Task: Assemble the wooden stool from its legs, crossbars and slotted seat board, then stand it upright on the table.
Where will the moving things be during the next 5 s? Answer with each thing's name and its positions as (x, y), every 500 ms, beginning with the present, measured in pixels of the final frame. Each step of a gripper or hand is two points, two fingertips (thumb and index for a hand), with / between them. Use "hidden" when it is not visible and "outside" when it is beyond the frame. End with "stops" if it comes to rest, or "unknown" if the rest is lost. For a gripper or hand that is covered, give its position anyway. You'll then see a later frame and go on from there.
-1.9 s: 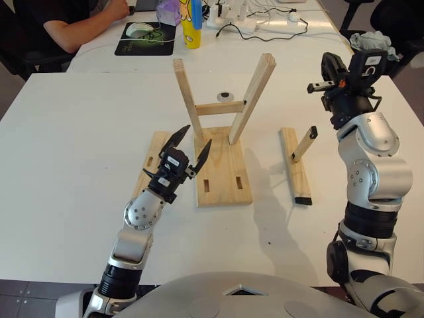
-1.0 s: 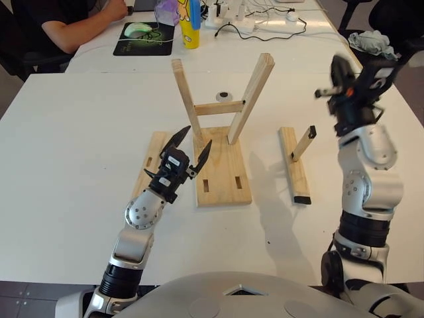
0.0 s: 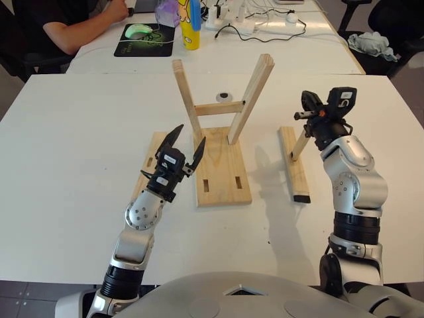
wooden leg with crossbar: (297, 160) (297, 159) (298, 159) (298, 159) (299, 159) (299, 158) (316, 143) (364, 79) (347, 85) (286, 135) (274, 150)
left gripper: (184, 124)/(205, 136) (177, 129)/(200, 140) (175, 130)/(198, 140) (172, 129)/(196, 139) (170, 129)/(194, 138) (170, 127)/(193, 136) (158, 127)/(184, 133) (186, 127)/(215, 135) (213, 130)/(232, 138) (224, 133)/(241, 143) (221, 141)/(244, 151)
right gripper: (303, 92)/(308, 91) (337, 122)/(346, 121) (329, 141)/(342, 139) (310, 156)/(328, 154) (291, 172)/(314, 170) (291, 166)/(311, 164) (305, 153)/(323, 151) (346, 99)/(361, 97) (337, 116)/(350, 110) (280, 166)/(285, 152) (270, 180)/(273, 166)

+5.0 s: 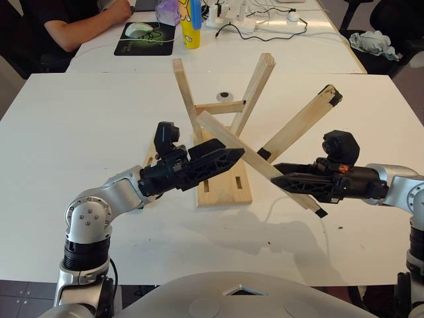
wooden stool seat with two legs: (224, 138) (224, 138) (224, 138) (224, 138) (224, 138) (224, 138) (216, 125) (216, 123) stops
wooden leg with crossbar: (274, 150) (272, 153) (271, 158) (245, 145) (203, 133) (178, 115) (179, 118) (183, 121) (187, 125) (191, 128) (193, 130)
left gripper: (221, 141)/(244, 151) (219, 143)/(241, 150) (219, 146)/(240, 150) (205, 136)/(222, 141) (179, 122)/(188, 128) (154, 104)/(162, 111) (156, 107)/(162, 114) (162, 109)/(170, 118) (168, 111)/(177, 122) (173, 114)/(183, 127) (176, 116)/(186, 130)
right gripper: (270, 180)/(273, 166) (269, 184)/(272, 168) (269, 188)/(270, 173) (270, 172)/(269, 161) (288, 162)/(290, 152) (246, 209)/(257, 182) (247, 183)/(264, 159) (240, 177)/(252, 161) (234, 171)/(240, 164) (228, 167)/(231, 166) (227, 167)/(230, 167)

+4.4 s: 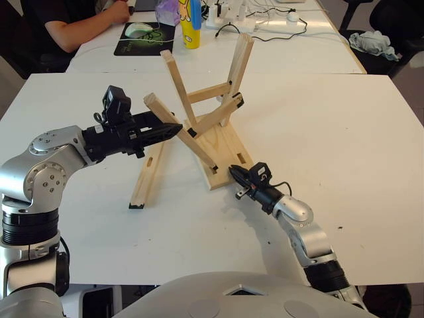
wooden leg with crossbar: (191, 127) (193, 129) (195, 131) (197, 133) (198, 134) (202, 137) (208, 142) (208, 142) (208, 141) (207, 139) (205, 137)
left gripper: (173, 113)/(183, 126) (175, 116)/(185, 129) (178, 118)/(188, 133) (180, 121)/(190, 136) (182, 120)/(192, 137) (188, 123)/(197, 142) (195, 130)/(203, 149) (196, 129)/(203, 148) (196, 129)/(203, 148) (195, 127)/(203, 145) (194, 123)/(202, 141)
right gripper: (229, 167)/(231, 166) (227, 167)/(230, 167) (226, 167)/(229, 168) (225, 166)/(227, 170) (223, 166)/(225, 169) (221, 166)/(223, 169) stops
hand on the left: (126, 7)/(130, 13) (126, 7)/(130, 14) (126, 8)/(130, 14) (126, 8)/(130, 15) (127, 8)/(131, 14) (129, 10)/(132, 16) (131, 17)/(135, 23) stops

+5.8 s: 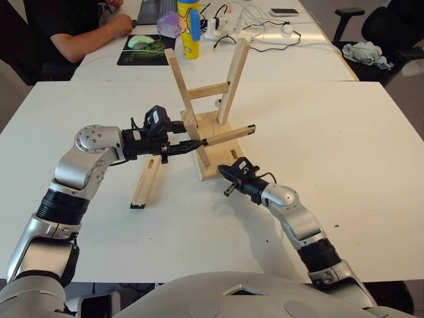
slotted wooden leg: (148, 170) (148, 170) (148, 170) (148, 170) (148, 170) (148, 170) (148, 170) (148, 170) (150, 170) (148, 166) (124, 117)
left gripper: (196, 125)/(203, 143) (197, 123)/(204, 140) (190, 76)/(198, 87) (178, 0)/(188, 0) (233, 42)/(240, 48) (230, 58)/(236, 63) (227, 74)/(231, 78) (120, 52)/(132, 54) (120, 117)/(139, 119) (138, 168)/(157, 169) (115, 124)/(134, 124)
right gripper: (218, 166)/(220, 169) (217, 157)/(219, 161) (218, 153)/(220, 157) (219, 153)/(221, 157) (217, 153)/(219, 157) (218, 154)/(220, 158) (218, 154)/(220, 158) (218, 154)/(220, 158) (220, 156)/(222, 159) (227, 159)/(230, 162) (242, 160)/(244, 162)
hand on the left: (129, 19)/(133, 25) (127, 9)/(132, 14) outside outside (123, 4)/(128, 10) (117, 4)/(117, 6) (112, 3)/(107, 2) (109, 1)/(102, 0) stops
hand on the right: (115, 5)/(122, 3) (119, 5)/(125, 4) outside outside (127, 10)/(132, 11) (126, 12)/(133, 13) (126, 14)/(133, 14) (126, 13)/(133, 14) (125, 14)/(133, 14) (124, 14)/(132, 14) (121, 10)/(129, 9)

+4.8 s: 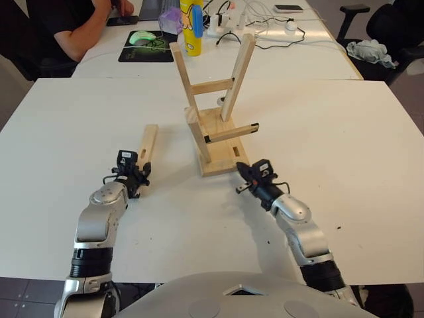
wooden leg with crossbar: (209, 134) (209, 133) (187, 132) stops
slotted wooden leg: (142, 160) (97, 52) (106, 30) (108, 10) (213, 41) (273, 65) (281, 92) (271, 121) (267, 129) (263, 136) (278, 138)
left gripper: (133, 162)/(150, 162) (87, 67)/(110, 66) (92, 32)/(121, 32) outside (223, 54)/(246, 83) (232, 80)/(252, 107) (240, 110)/(257, 134) (232, 132)/(245, 156) (233, 137)/(244, 160) (233, 141)/(243, 165) (225, 151)/(232, 169)
right gripper: (237, 162)/(238, 164) (250, 158)/(251, 160) (235, 166)/(236, 168) (301, 101)/(307, 96) (316, 57)/(305, 50) (310, 63)/(305, 53) (296, 93)/(316, 78) (302, 101)/(325, 89) (295, 110)/(319, 98) (288, 118)/(313, 107) (298, 122)/(321, 111)
hand on the left: (106, 0)/(99, 0) outside outside outside outside outside outside (115, 0)/(120, 1) (117, 0)/(121, 2) stops
hand on the right: (123, 13)/(131, 13) (119, 5)/(127, 5) (121, 5)/(127, 5) (122, 4)/(127, 4) outside (119, 4)/(126, 4) (119, 5)/(126, 4) (120, 5)/(127, 4) (121, 5)/(127, 4) (122, 5)/(127, 3) outside

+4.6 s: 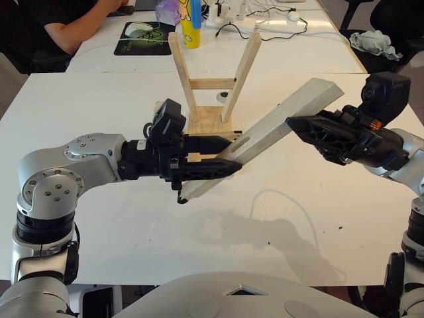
wooden stool seat with two legs: (211, 113) (211, 113) (211, 113) (211, 113) (210, 112) (211, 110) (211, 110) (210, 111) (207, 113) (203, 112) (202, 112)
wooden leg with crossbar: (187, 132) (187, 132) (187, 132) (185, 130) (179, 127) (174, 123) (174, 123) (174, 124) (173, 127) (169, 124) (168, 123)
slotted wooden leg: (262, 138) (282, 138) (301, 138) (299, 127) (290, 118) (261, 125) (252, 125) (240, 129) (231, 130) (226, 127) (225, 127)
left gripper: (233, 142)/(242, 166) (222, 153)/(230, 169) (212, 165)/(217, 173) (209, 166)/(210, 168) (201, 164)/(203, 167) (197, 162)/(198, 165) (197, 162)/(198, 165) (196, 162)/(197, 165) (195, 163)/(196, 167) (192, 162)/(193, 165) (191, 162)/(193, 165)
right gripper: (286, 120)/(311, 109) (301, 122)/(323, 111) (315, 125)/(335, 112) (315, 113)/(335, 102) (306, 104)/(328, 94) (269, 117)/(290, 105) (258, 122)/(276, 107) (240, 130)/(256, 108) (228, 132)/(241, 110) (222, 127)/(234, 107) (221, 127)/(233, 107)
hand on the left: (119, 0)/(123, 2) (120, 0)/(125, 2) (122, 0)/(126, 3) (122, 0)/(127, 3) (122, 1)/(127, 3) (122, 1)/(127, 3) (122, 1)/(127, 3) (122, 1)/(127, 5) (121, 5)/(127, 10) stops

